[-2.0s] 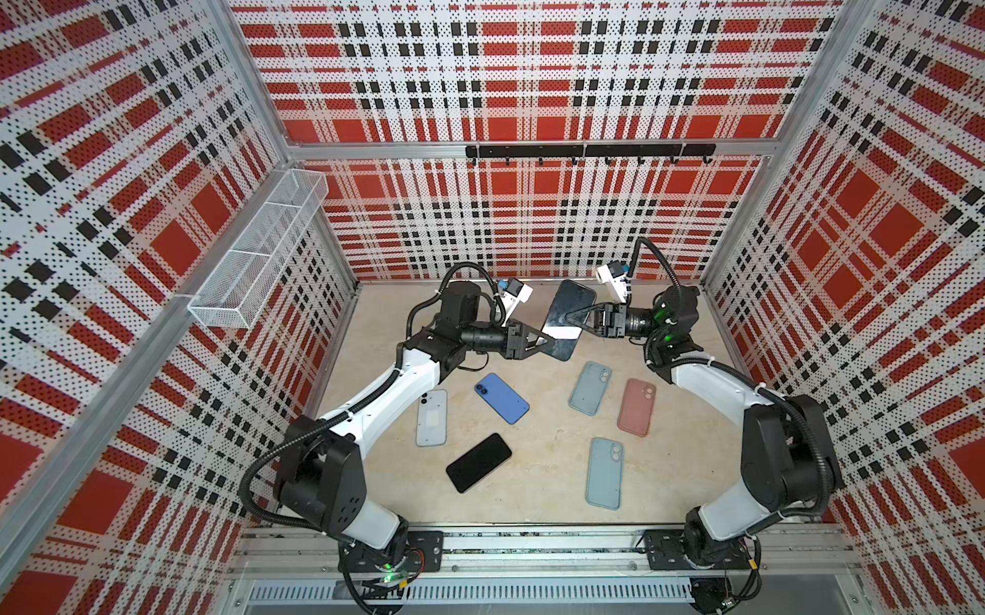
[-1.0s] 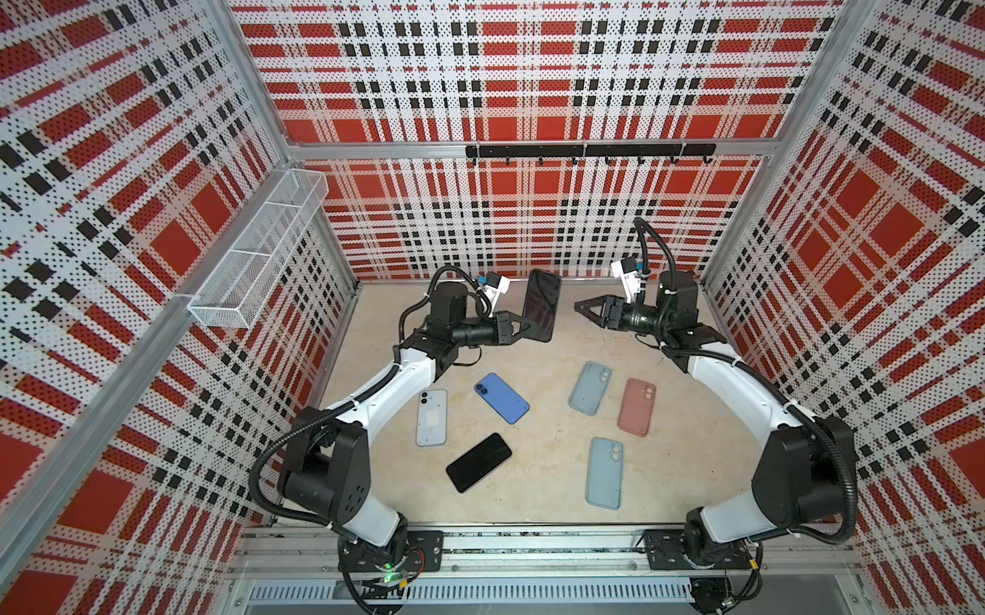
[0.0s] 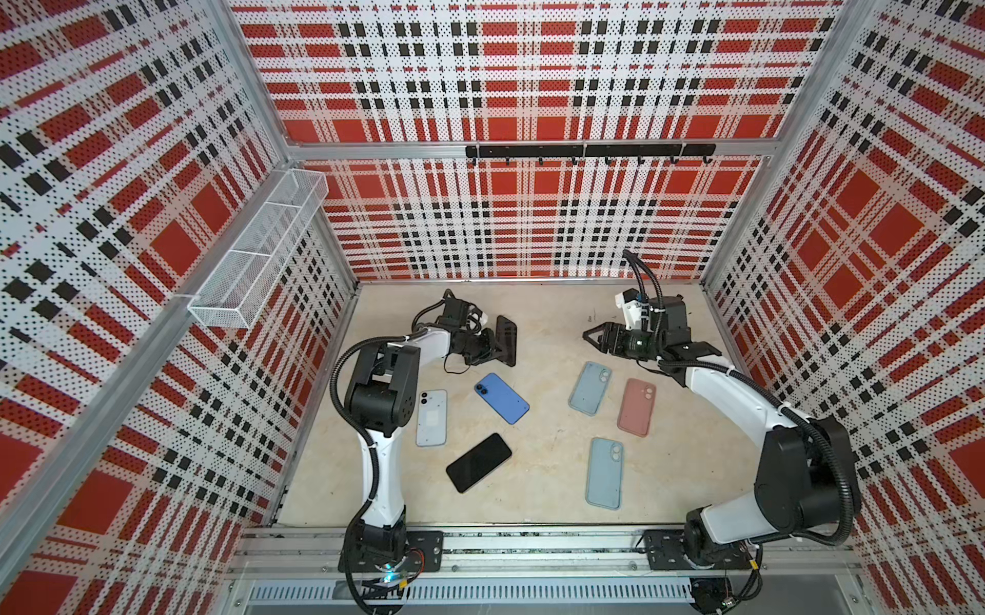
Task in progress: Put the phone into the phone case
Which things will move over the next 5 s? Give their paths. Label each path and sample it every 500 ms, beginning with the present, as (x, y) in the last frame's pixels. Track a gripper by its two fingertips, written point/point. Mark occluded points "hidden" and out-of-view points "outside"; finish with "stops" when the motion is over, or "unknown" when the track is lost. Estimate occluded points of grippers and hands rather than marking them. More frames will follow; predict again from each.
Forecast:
blue phone: (502, 397) (502, 397) (502, 397) (502, 397) (503, 401) (512, 414) (523, 414) stops
robot's left gripper: (503, 353)/(505, 351) (489, 355)/(497, 349) (462, 355)/(491, 343) (471, 369)/(500, 359) (483, 383)/(513, 376) (486, 407)/(518, 399) (497, 404)/(526, 392) (495, 413)/(523, 400) (496, 415)/(521, 400) (492, 409)/(518, 393) (487, 400)/(513, 386)
robot's right gripper: (585, 335)/(598, 339) (584, 335)/(598, 339) (565, 353)/(583, 354) (529, 401)/(549, 406) (520, 402)/(537, 412) (527, 393)/(541, 404) (543, 394)/(562, 402) (544, 404)/(564, 411) (533, 408)/(553, 414) (531, 401)/(545, 409) (526, 389)/(535, 395)

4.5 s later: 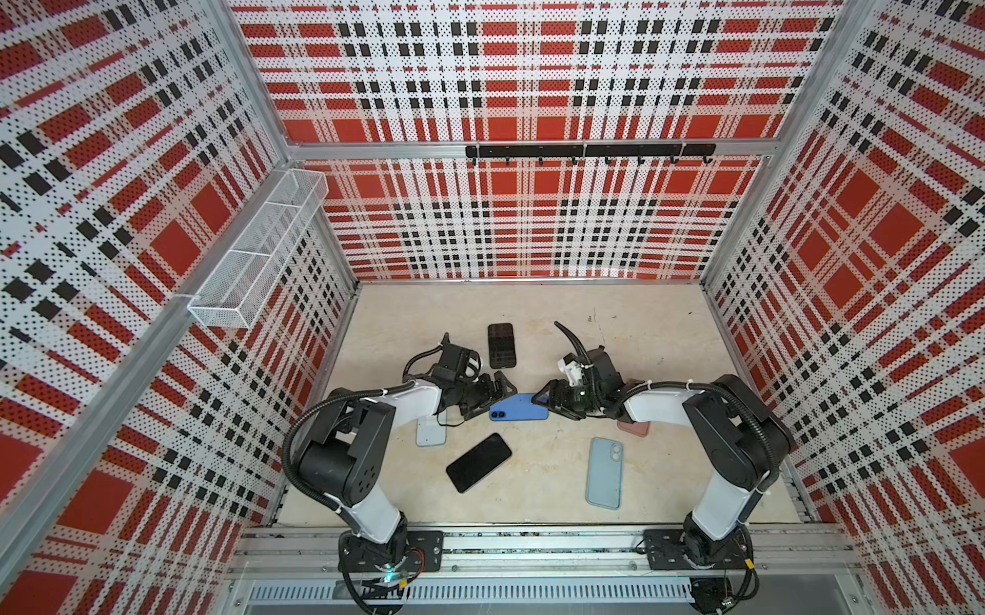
robot's left gripper: (492, 409)/(518, 393) (487, 400)/(513, 386) (500, 407)/(523, 391) (501, 411)/(524, 395) (503, 413)/(527, 396) (507, 414)/(530, 397) (512, 410)/(527, 395) (515, 394)/(528, 382) (491, 407)/(512, 393) (492, 398)/(513, 384) (493, 395)/(512, 382)
robot's right gripper: (531, 401)/(545, 409) (526, 389)/(535, 395) (515, 395)/(521, 399) (527, 391)/(536, 397) (540, 369)/(558, 372) (542, 389)/(562, 391) (542, 385)/(560, 387) (534, 394)/(550, 396) stops

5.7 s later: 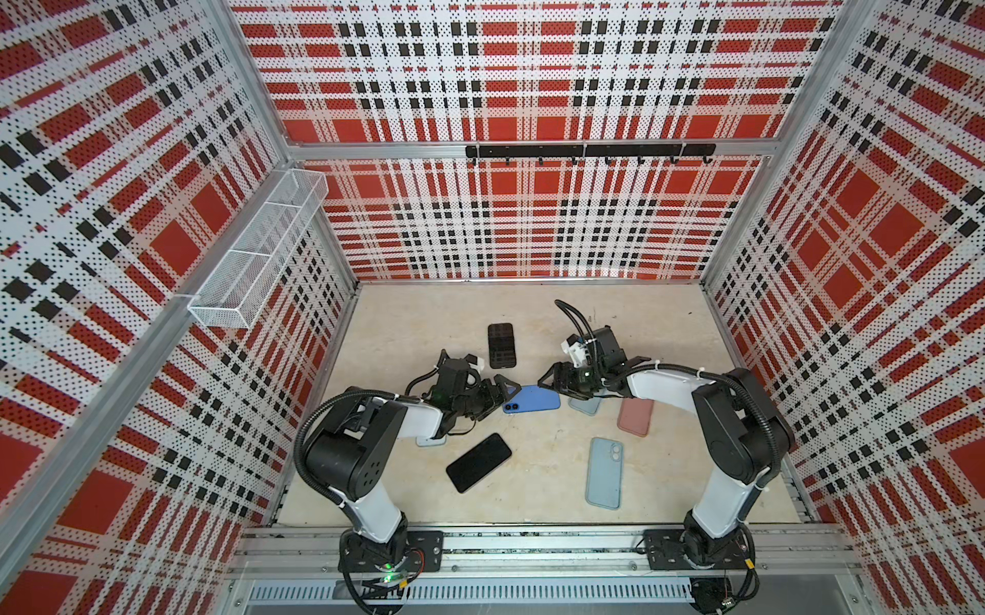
blue phone: (531, 400) (530, 400) (523, 396) (516, 387) (513, 380) (515, 379) (518, 382) stops
robot's right gripper: (538, 384)/(555, 390) (540, 388)/(559, 393) (535, 385)/(549, 393) (533, 369)/(540, 375) (525, 362)/(530, 365) (526, 355)/(531, 359) (533, 372)/(543, 377) stops

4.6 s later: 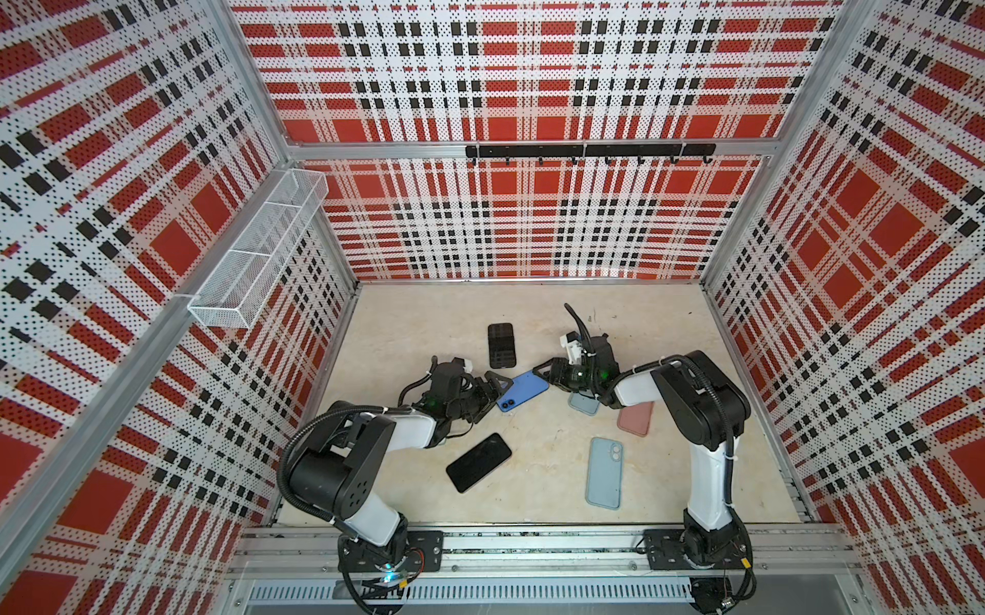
blue phone: (523, 391) (522, 382) (519, 379) (515, 382) (512, 381) (512, 377) (516, 375) (516, 374) (512, 374) (511, 377) (527, 389)
robot's left gripper: (497, 401)/(513, 383) (495, 390)/(512, 372) (511, 377)/(526, 364) (510, 378)/(521, 371) (505, 377)/(509, 374) (497, 365)/(500, 363) (501, 366)/(504, 364) (500, 368)/(502, 366) (498, 369)/(501, 367) (493, 371)/(505, 359) (468, 322)/(498, 310)
robot's right gripper: (532, 373)/(541, 377) (532, 373)/(541, 378) (520, 394)/(527, 399) (522, 394)/(529, 400) (526, 391)/(534, 397) (542, 370)/(555, 362) (526, 418)/(537, 397) (521, 395)/(534, 379) (521, 383)/(522, 381) (518, 382)/(519, 381) (526, 401)/(528, 399)

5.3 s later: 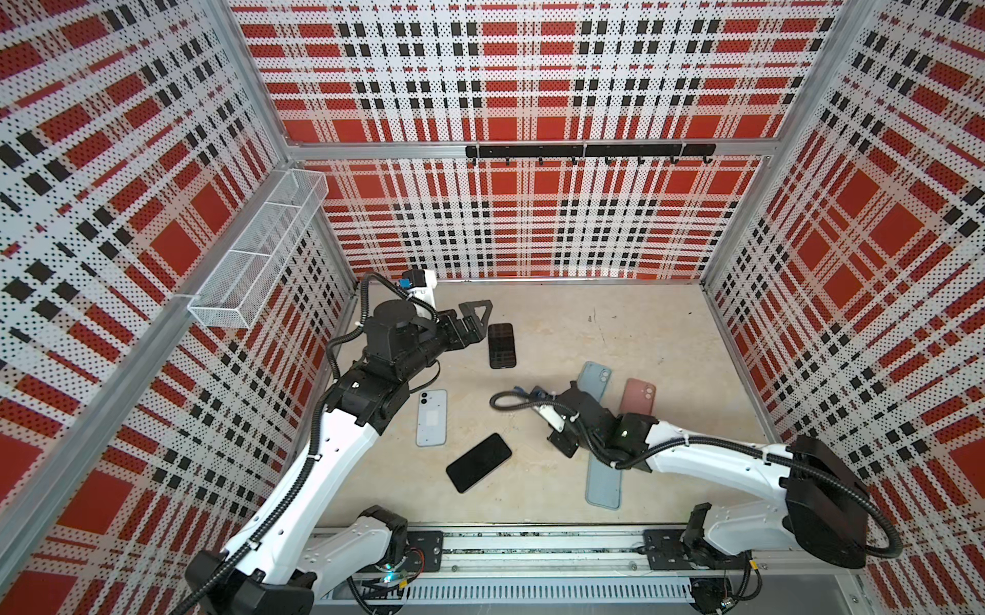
blue phone: (542, 398) (597, 381) (637, 383) (641, 389) (630, 387) (609, 382) (573, 376) (554, 370) (551, 371) (546, 371) (540, 371)
grey-blue phone case: (589, 387) (589, 387) (589, 387) (589, 389) (566, 384) (543, 378) stops
robot's left gripper: (456, 312)/(489, 305) (501, 345)/(533, 342) (556, 379)/(587, 385) (568, 381)/(583, 385) (563, 379)/(564, 379) (528, 379)/(531, 379) (504, 369)/(530, 361) (505, 374)/(532, 361) (509, 374)/(534, 360) (514, 382)/(540, 368) (523, 380)/(547, 366)
robot's right gripper: (548, 421)/(549, 419) (594, 395)/(596, 396) (629, 396)/(631, 397) (635, 402)/(637, 403) (631, 398)/(633, 399) (606, 397)/(607, 398) (569, 386)/(570, 387) (551, 378)/(552, 379) (546, 384)/(548, 385) (543, 382)/(544, 383) (537, 381)/(539, 382)

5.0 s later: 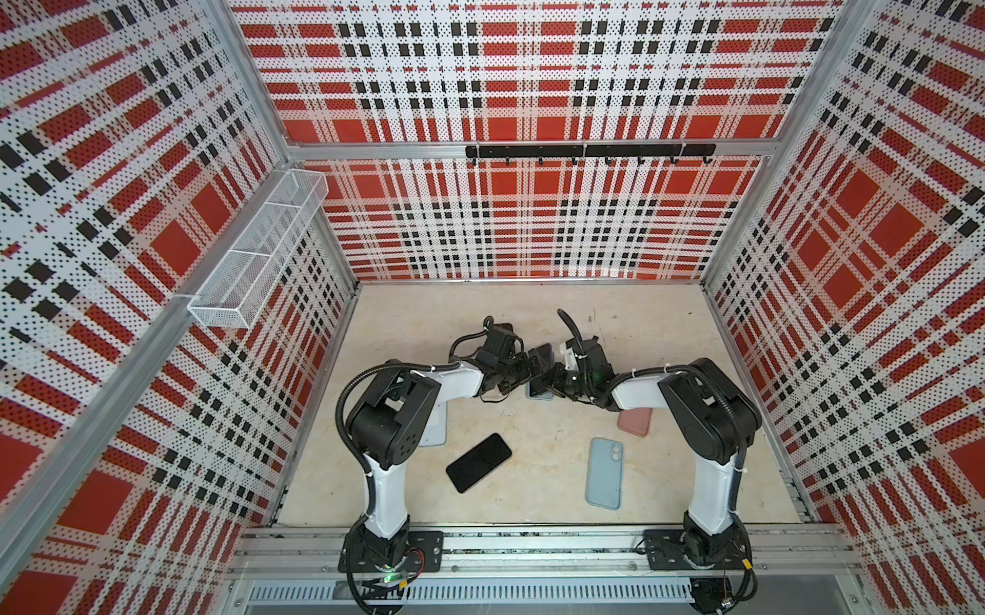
robot's right gripper: (537, 381)/(539, 382) (539, 383)/(547, 386) (551, 380)/(563, 383) (552, 370)/(564, 372) (550, 374)/(559, 375) (549, 377)/(553, 377) (551, 378)/(563, 381) (548, 380)/(559, 385) (544, 373)/(552, 380) stops

